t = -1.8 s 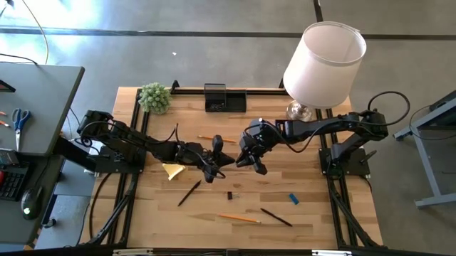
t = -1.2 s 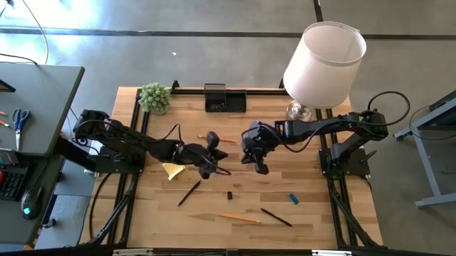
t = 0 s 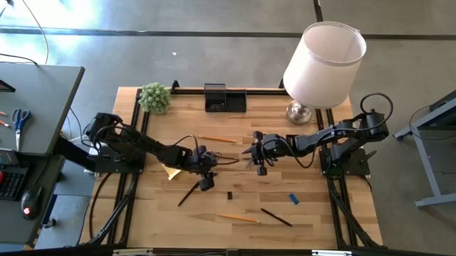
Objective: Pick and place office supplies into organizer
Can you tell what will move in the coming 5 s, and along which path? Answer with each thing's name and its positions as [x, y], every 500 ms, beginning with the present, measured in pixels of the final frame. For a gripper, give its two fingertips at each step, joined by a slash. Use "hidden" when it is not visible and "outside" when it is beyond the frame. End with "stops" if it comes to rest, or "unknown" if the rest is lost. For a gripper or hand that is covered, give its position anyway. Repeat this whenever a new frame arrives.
robot's left gripper: [216, 167]/[217, 175] [217, 169]/[219, 177] [216, 169]/[218, 175] [216, 171]/[217, 174] [217, 168]/[218, 170] [222, 150]/[222, 152] [218, 113]/[218, 115] [214, 99]/[215, 101] [215, 99]/[216, 101] [213, 96]/[217, 103] [220, 121]/[221, 127]

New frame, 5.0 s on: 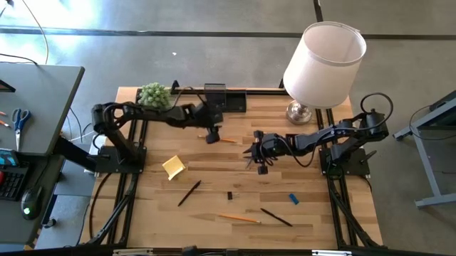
orange pencil: [217, 139] [217, 139] [217, 139] [217, 139] [217, 139] [217, 139] [217, 139] [217, 139] [217, 140] [216, 138] [218, 126]
robot's left gripper: [220, 121]/[221, 127] [212, 139]/[212, 140] [217, 137]/[217, 137] [216, 146]/[216, 146] [208, 142]/[208, 142] stops
robot's right gripper: [244, 157]/[243, 153] [244, 153]/[244, 150] [239, 148]/[239, 145] [219, 141]/[219, 138] [214, 141]/[214, 138] [219, 140]/[219, 137] [220, 140]/[220, 137] [220, 141]/[220, 138] [224, 142]/[224, 140] [223, 140]/[223, 140] [220, 129]/[220, 129]

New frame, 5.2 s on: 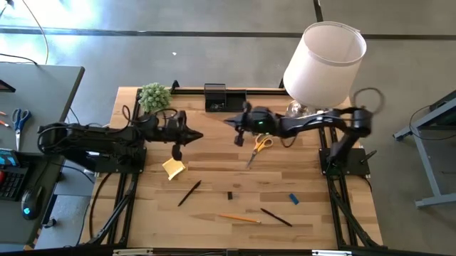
orange pencil: [220, 119] [221, 140] [220, 159] [218, 167] [217, 169] [216, 169] [216, 169] [217, 169] [224, 159] [234, 143] [242, 137]
robot's left gripper: [203, 135]/[203, 135] [207, 122]/[208, 128] [219, 113]/[222, 124] [210, 122]/[211, 129] [206, 130]/[206, 132] [201, 128]/[201, 130] [201, 124]/[201, 126] [201, 124]/[201, 126] [201, 124]/[201, 126] [194, 127]/[194, 128] [209, 127]/[208, 135]
robot's right gripper: [226, 121]/[226, 121] [245, 125]/[245, 125] [244, 128]/[244, 128] [224, 161]/[224, 157] [224, 173]/[224, 169] [228, 176]/[228, 172] [229, 175]/[229, 172] [231, 175]/[232, 172] [231, 173]/[231, 172] [245, 151]/[245, 151] [261, 149]/[261, 148]

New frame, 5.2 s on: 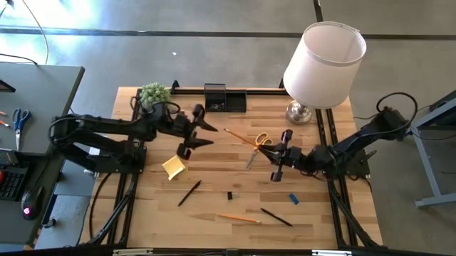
orange pencil: [242, 139] [235, 140] [234, 140] [233, 140] [233, 140] [232, 137] [230, 124] [220, 109] [207, 88] [203, 85] [203, 87]
robot's left gripper: [218, 131]/[215, 142] [228, 134]/[224, 146] [230, 133]/[227, 145] [229, 137]/[229, 141] [229, 139]/[229, 140] [232, 136]/[232, 136] [232, 125]/[232, 125] [225, 110]/[225, 110] [209, 78]/[209, 79] [205, 80]/[205, 80] [205, 83]/[205, 83]
robot's right gripper: [258, 148]/[258, 148] [250, 147]/[250, 146] [248, 147]/[248, 146] [247, 147]/[247, 147] [247, 147]/[247, 147] [246, 146]/[246, 143] [245, 150]/[246, 145] [245, 153]/[246, 148] [245, 153]/[247, 148] [245, 148]/[247, 143] [245, 147]/[247, 142]

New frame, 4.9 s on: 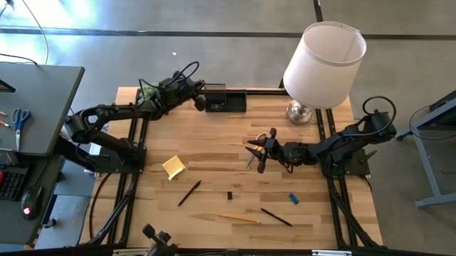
robot's left gripper: [205, 82]/[205, 83] [207, 82]/[208, 82] [205, 81]/[207, 83] [204, 79]/[208, 83] [209, 80]/[211, 84] [213, 91]/[214, 97] [216, 116]/[216, 121] [197, 143]/[198, 147] [191, 172]/[193, 176] [190, 189]/[193, 193] [189, 187]/[191, 190]
robot's right gripper: [245, 147]/[247, 142] [246, 145]/[248, 140] [246, 144]/[248, 140] [246, 145]/[248, 140] [246, 146]/[248, 141] [243, 158]/[245, 153] [238, 175]/[239, 170] [240, 174]/[240, 168] [244, 160]/[244, 155] [243, 149]/[243, 144] [243, 150]/[243, 145]

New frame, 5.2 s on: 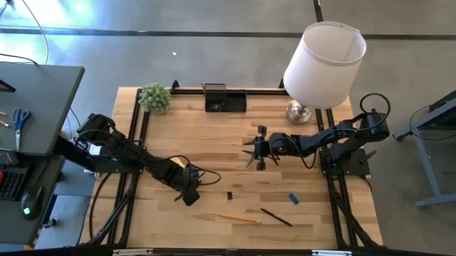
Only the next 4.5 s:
orange pencil: [205, 92] [205, 92] [205, 92] [205, 92] [205, 92] [205, 92] [205, 92] [206, 92] [211, 92] [216, 92]
black pen: [187, 191] [199, 178] [222, 126] [217, 102] [211, 83] [207, 77] [210, 80] [214, 84] stops
robot's left gripper: [190, 188]/[190, 188] [204, 176]/[204, 176] [226, 126]/[226, 126] [226, 106]/[226, 106] [209, 77]/[210, 77] [205, 70]/[206, 70] [209, 76]/[209, 76] [214, 83]/[214, 83] [209, 77]/[209, 77] [211, 82]/[211, 82]
robot's right gripper: [243, 150]/[243, 145] [243, 151]/[244, 145] [244, 145]/[245, 140] [244, 134]/[245, 129] [244, 130]/[246, 125] [245, 133]/[246, 127] stops

